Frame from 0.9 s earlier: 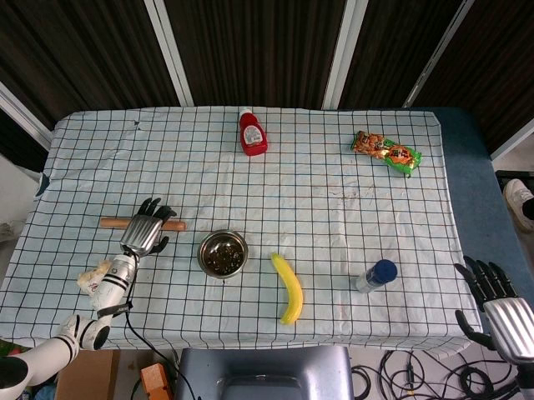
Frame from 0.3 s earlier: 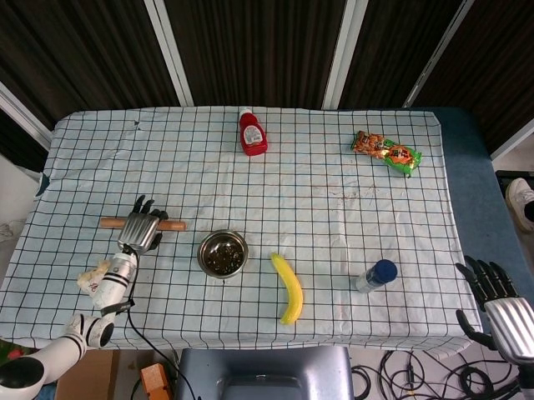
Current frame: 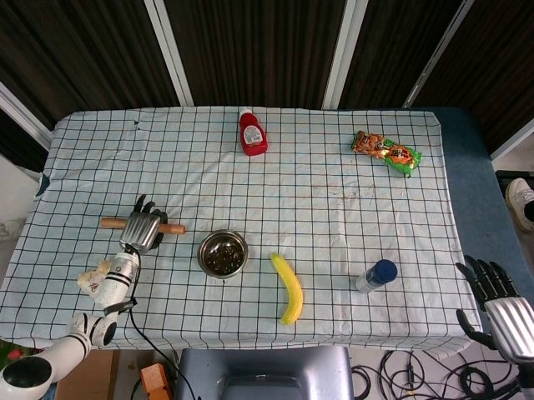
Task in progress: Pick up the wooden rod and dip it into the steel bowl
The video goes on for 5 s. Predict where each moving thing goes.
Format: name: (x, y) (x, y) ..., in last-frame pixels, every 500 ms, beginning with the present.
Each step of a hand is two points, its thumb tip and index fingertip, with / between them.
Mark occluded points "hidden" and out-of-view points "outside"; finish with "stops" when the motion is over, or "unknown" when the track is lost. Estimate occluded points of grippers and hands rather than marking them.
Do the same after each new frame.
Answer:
wooden rod: (143, 226) (156, 211) (165, 215) (149, 227) (139, 226) (141, 219) (144, 216) (144, 217) (154, 218) (203, 236) (220, 242)
left robot hand: (162, 233)/(165, 222) (173, 216)/(174, 204) (171, 215)/(166, 207) (155, 219)/(157, 216) (150, 213)/(152, 203) (157, 207)/(157, 197) (162, 204)/(161, 204) (158, 201)/(155, 213) (166, 204)/(167, 222) (217, 222)/(214, 242) (237, 231)/(231, 243)
right robot hand: (459, 310)/(457, 264) (459, 310)/(456, 264) (458, 313)/(455, 265) (460, 313)/(458, 266) (461, 313)/(459, 266) (463, 312)/(461, 265) (465, 312)/(465, 265) (466, 312)/(466, 265) (464, 312)/(463, 266) (464, 312)/(463, 265) (469, 312)/(469, 265)

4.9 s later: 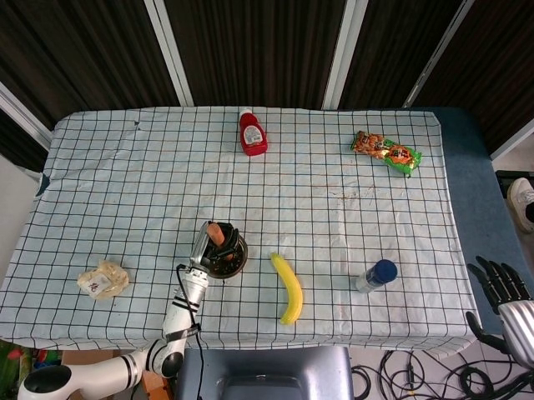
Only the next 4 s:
wooden rod: (220, 242) (220, 241) (220, 242) (220, 238) (174, 222) (143, 221) (147, 236) (154, 241) (154, 241)
left robot hand: (237, 231)/(231, 243) (236, 229)/(230, 242) (237, 230)/(231, 242) (236, 227)/(230, 239) (198, 224)/(192, 220) (171, 231)/(167, 217) (173, 245)/(171, 224) (173, 252)/(175, 217) (164, 256)/(170, 215)

